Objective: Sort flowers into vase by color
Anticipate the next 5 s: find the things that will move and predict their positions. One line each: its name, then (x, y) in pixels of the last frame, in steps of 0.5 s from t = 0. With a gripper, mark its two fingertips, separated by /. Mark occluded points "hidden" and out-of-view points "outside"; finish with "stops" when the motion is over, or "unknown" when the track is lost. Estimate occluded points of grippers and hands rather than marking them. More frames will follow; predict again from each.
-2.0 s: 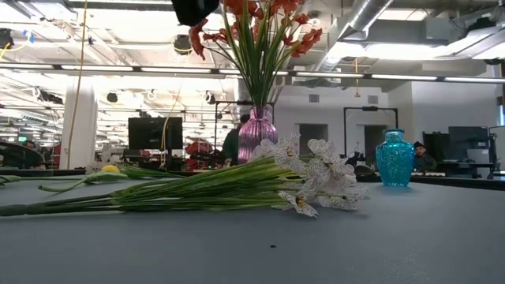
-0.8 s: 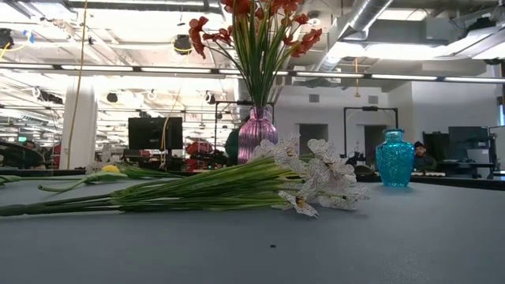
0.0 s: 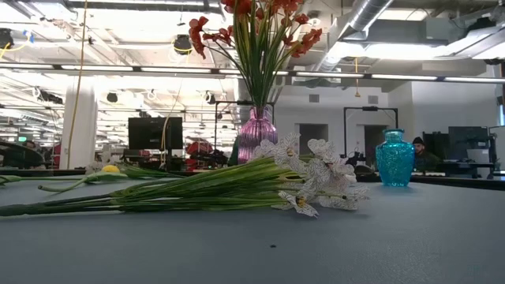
yellow tulip: hidden hidden hidden (294, 28) (288, 32) (280, 38) (276, 49) (275, 63) (273, 77) (282, 83) (282, 83)
robot's left gripper: outside outside outside outside outside outside outside outside outside (158, 27)/(159, 3) (106, 90)/(119, 82)
robot's right gripper: outside outside (340, 2)/(340, 3) (309, 16)/(309, 17) (290, 28)/(290, 29) (278, 32)/(278, 32) (274, 49)/(274, 49) (264, 71)/(265, 72) (265, 69)/(271, 78) (302, 55)/(309, 72) (344, 9)/(345, 36)

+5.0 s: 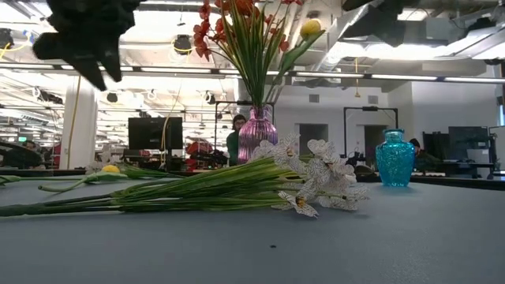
yellow tulip: (87, 180) (87, 180) (87, 180) (87, 180) (80, 179) (158, 85) hidden hidden hidden hidden (183, 18)
robot's left gripper: (106, 90)/(119, 82) (86, 159)/(109, 150) (74, 170)/(97, 164) (72, 183)/(95, 179) (82, 186)/(83, 186) (163, 86)/(163, 85) outside outside outside outside (183, 29)/(183, 29)
robot's right gripper: (344, 9)/(345, 36) (367, 6)/(360, 33) (346, 17)/(345, 40) (329, 8)/(332, 33) (329, 7)/(332, 33) (328, 7)/(332, 33) outside/(333, 25) outside outside outside outside

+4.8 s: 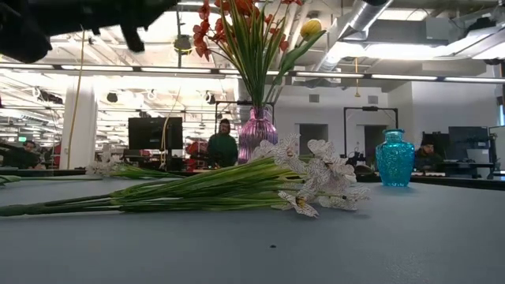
yellow tulip: (179, 9) (189, 29) (203, 9) hidden hidden hidden hidden hidden hidden hidden hidden
robot's left gripper: outside (190, 38)/(190, 38) (202, 11)/(202, 11) outside outside outside outside outside outside (180, 13)/outside (176, 105)/(182, 93)
robot's right gripper: outside outside outside outside outside outside outside outside outside outside (297, 5)/(298, 6)

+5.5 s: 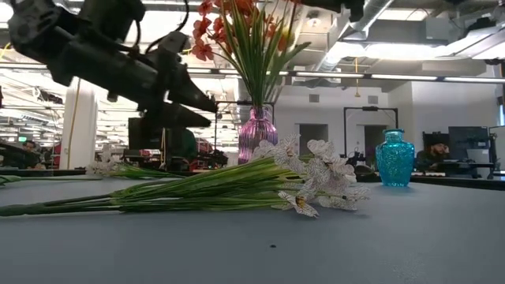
yellow tulip: (273, 90) (273, 90) (272, 90) (267, 88) (271, 87) (276, 86) (279, 85) stops
yellow tulip: (296, 2) (292, 3) (284, 14) (273, 37) (274, 58) (279, 64) (282, 62) (287, 62) stops
robot's left gripper: (211, 121)/(217, 109) (237, 117)/(244, 106) (236, 121)/(242, 112) (236, 123)/(241, 114) (236, 123)/(241, 114) (236, 123)/(242, 113) (235, 124)/(240, 114) (235, 124)/(240, 115) (218, 133)/(216, 122) (137, 163)/(120, 153) (134, 154)/(122, 147)
robot's right gripper: outside outside/(290, 1) (282, 12)/(283, 13) (265, 34)/(266, 35) (264, 68)/(264, 68) (265, 73)/(267, 75) (268, 63)/(274, 69) (320, 64)/(318, 83) (397, 56)/(386, 80) (472, 58)/(445, 85) outside/(477, 80)

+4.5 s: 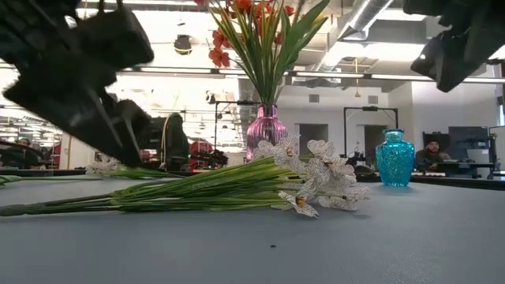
white flower bunch: (213, 186) (213, 186) (223, 190) (272, 57) hidden hidden hidden hidden hidden hidden hidden
robot's left gripper: (137, 163)/(120, 153) (134, 154)/(122, 147) (97, 250)/(77, 266) (148, 86)/(148, 86) outside outside outside outside outside outside outside
robot's right gripper: (472, 58)/(445, 85) outside/(477, 80) outside outside/(496, 68) (476, 1)/(463, 12) outside outside outside outside outside outside

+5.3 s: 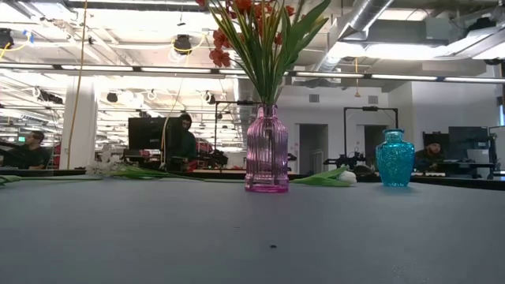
white flower bunch: hidden (386, 57) (386, 76) (383, 97) (381, 103) stops
white flower bunch: (136, 170) (136, 170) (136, 170) (136, 170) (136, 170) (136, 170) (136, 170) (136, 170) (136, 170) (134, 171) (138, 141)
robot's left gripper: outside outside outside outside outside outside outside (182, 111)/(182, 112) (163, 164)/(158, 167) (155, 176)/(151, 179) (161, 156)/(160, 156)
robot's right gripper: outside (385, 52)/(386, 52) (377, 81)/(378, 81) (377, 103)/(388, 103) (389, 100)/(401, 104) (399, 68)/(407, 89) (412, 50)/(419, 77) (418, 22)/(422, 56) (456, 1)/(448, 49) outside outside/(501, 19)

